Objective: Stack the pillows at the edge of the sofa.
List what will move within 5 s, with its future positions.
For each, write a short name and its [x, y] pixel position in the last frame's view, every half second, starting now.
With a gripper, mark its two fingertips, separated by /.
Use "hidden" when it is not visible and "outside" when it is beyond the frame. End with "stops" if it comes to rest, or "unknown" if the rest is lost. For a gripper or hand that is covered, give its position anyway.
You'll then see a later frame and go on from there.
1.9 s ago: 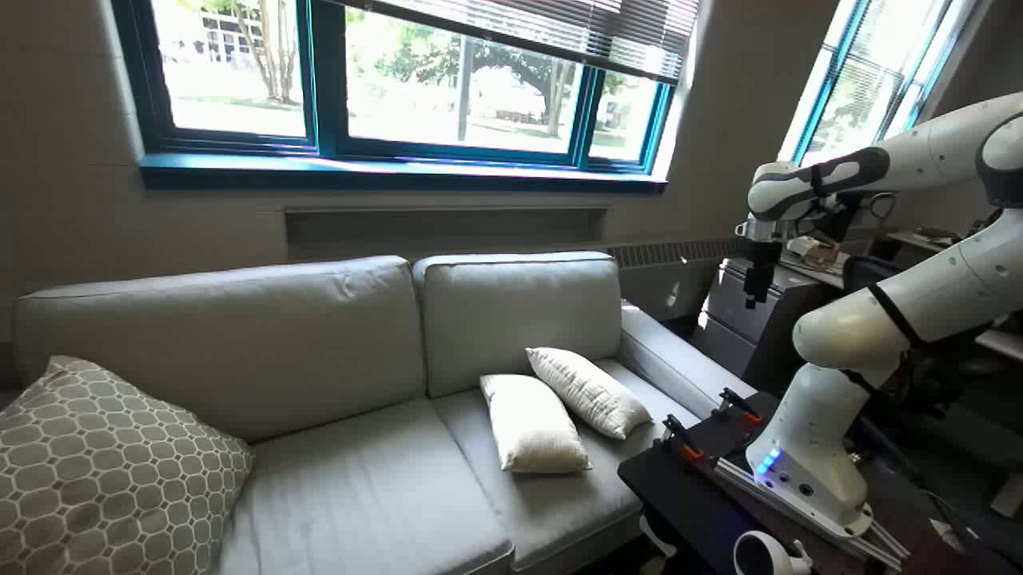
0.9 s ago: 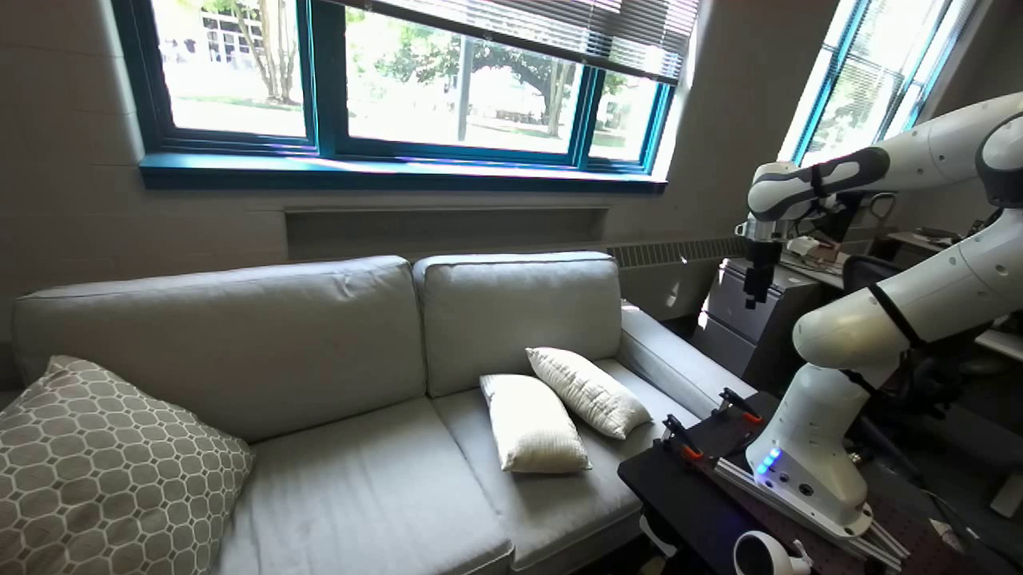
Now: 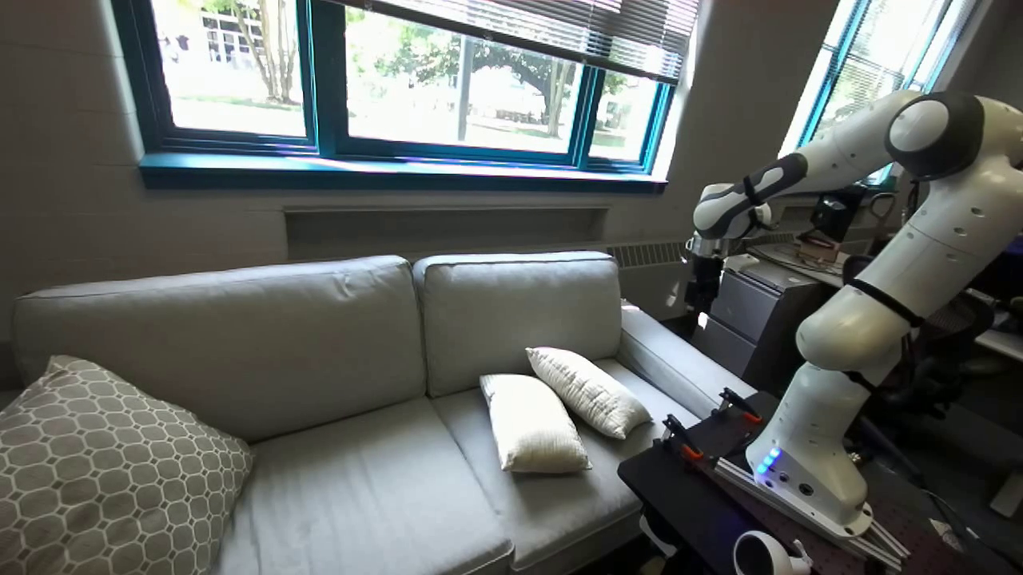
gripper: [707, 313]/[693, 318] [660, 317]/[648, 323] [647, 324]/[636, 330] [642, 323]/[627, 329] [618, 339]/[599, 342] [592, 345]/[573, 349] [583, 352]/[562, 357] [581, 351]/[561, 355] [575, 365]/[555, 369] [573, 375]/[552, 380] [580, 378]/[565, 382]

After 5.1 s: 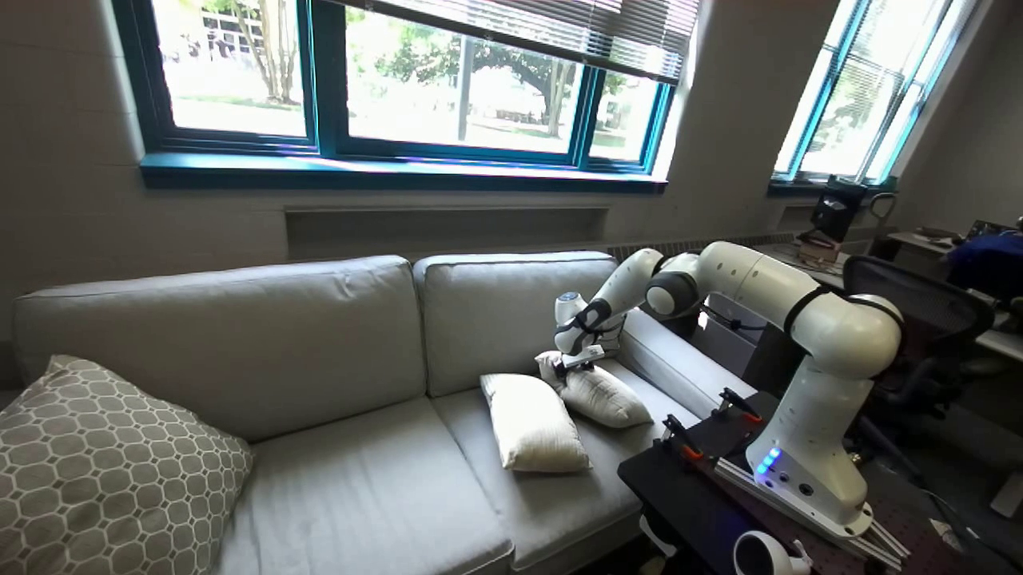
white striped pillow: [595, 391] [608, 385] [622, 379] [638, 373] [631, 369] [640, 370] [655, 372] [659, 374] [660, 377] [663, 377] [677, 370]
gripper: [579, 377]/[568, 381] [583, 372]/[583, 372] [611, 360]/[611, 360] [636, 351]/[636, 351] [622, 345]/[622, 345] [629, 348]/[629, 348] [652, 353]/[652, 353] [662, 352]/[662, 352] [660, 353]/[660, 353] [658, 352]/[658, 352] [669, 349]/[669, 349]

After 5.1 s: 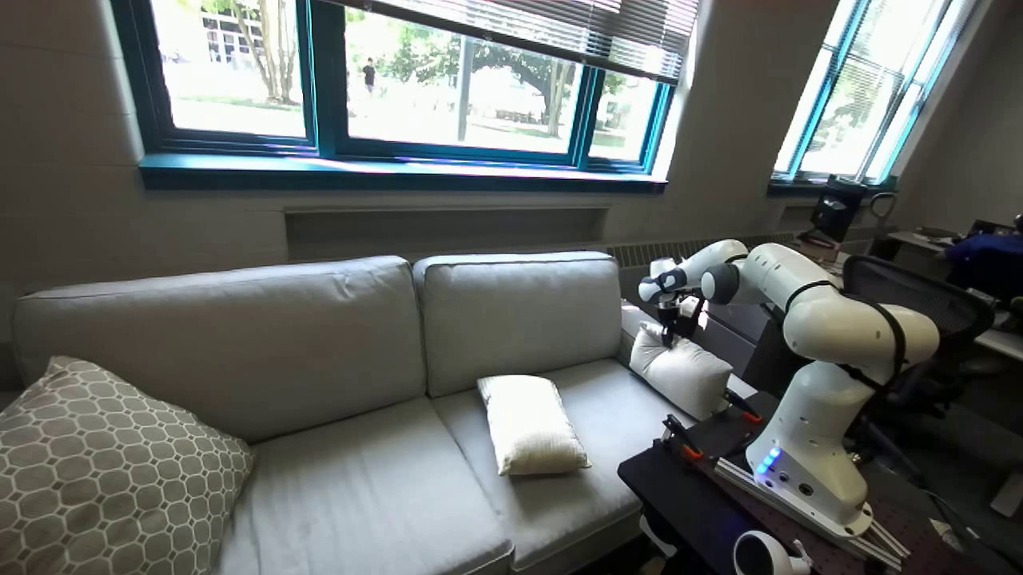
white striped pillow: [679, 369] [695, 360] [696, 359] [680, 367] [641, 383] stops
gripper: [673, 348]/[673, 348] [701, 332]/[699, 335] [704, 318]/[696, 328] [710, 301]/[696, 314] [695, 284]/[679, 297] [643, 290]/[628, 300] [594, 314]/[580, 324] [595, 314]/[582, 323] [590, 334]/[574, 342] [605, 353]/[586, 362] [620, 352]/[601, 365]

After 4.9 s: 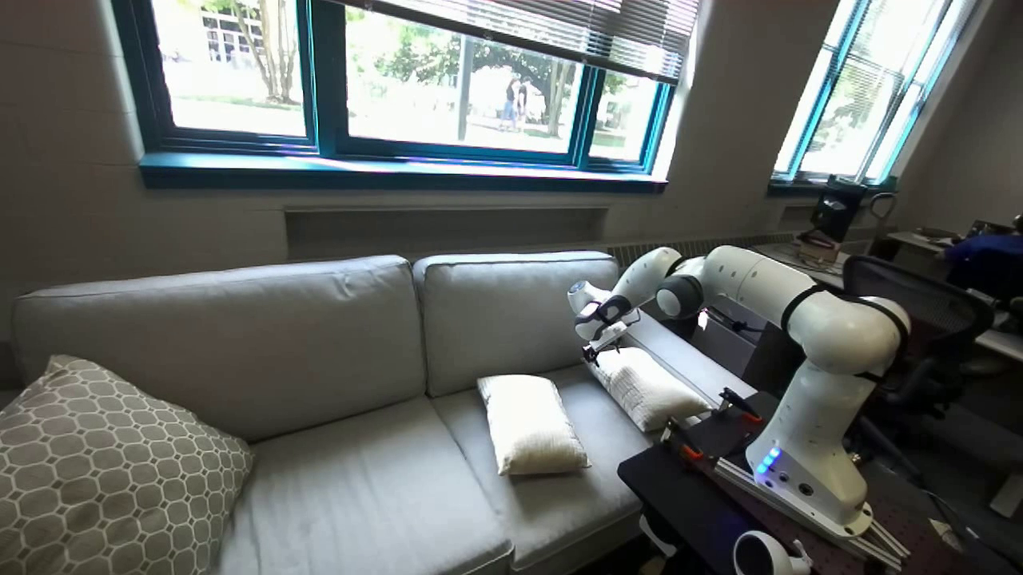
white striped pillow: [643, 388] [643, 388] [644, 389] [645, 391] [647, 392] [645, 392] [641, 391] [637, 390] [633, 387] [648, 383] [661, 379]
gripper: [617, 351]/[599, 363] [621, 357]/[602, 370] [619, 355]/[600, 367] [617, 370]/[597, 380] [632, 385]/[612, 397] [657, 379]/[647, 387] [649, 385]/[648, 386] [607, 385]/[606, 385] [607, 372]/[607, 372] [646, 369]/[645, 369] [663, 354]/[662, 354]

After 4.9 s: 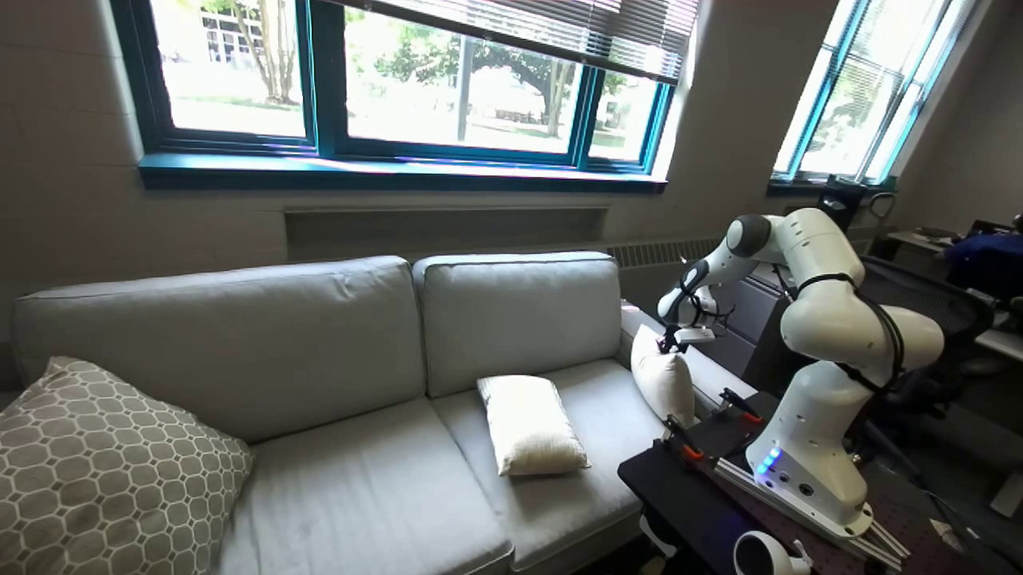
white striped pillow: [663, 379] [645, 380] [627, 381] [611, 382] [612, 384] [613, 386] [614, 387] [615, 389] [607, 376] [605, 358] [604, 352]
gripper: [667, 359]/[666, 359] [616, 323]/[616, 323] [593, 316]/[592, 316] [602, 322]/[595, 325] [605, 343]/[587, 345] [616, 366]/[594, 363] [624, 378]/[601, 370] [620, 388]/[608, 383] [601, 363]/[601, 363] [605, 316]/[604, 316] [636, 286]/[636, 285]

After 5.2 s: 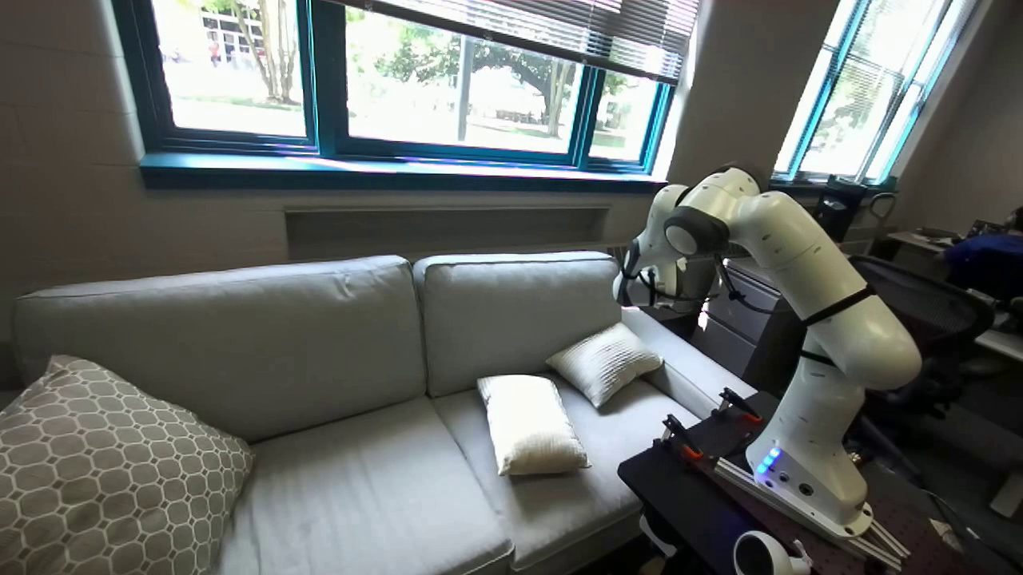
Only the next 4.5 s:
gripper: [648, 284]/[647, 283] [632, 290]/[624, 285] [621, 303]/[605, 295] [619, 326]/[597, 314] [618, 347]/[599, 334] [616, 349]/[598, 335] [615, 358]/[598, 343] [607, 364]/[592, 349] [611, 363]/[598, 351] [611, 362]/[607, 357]

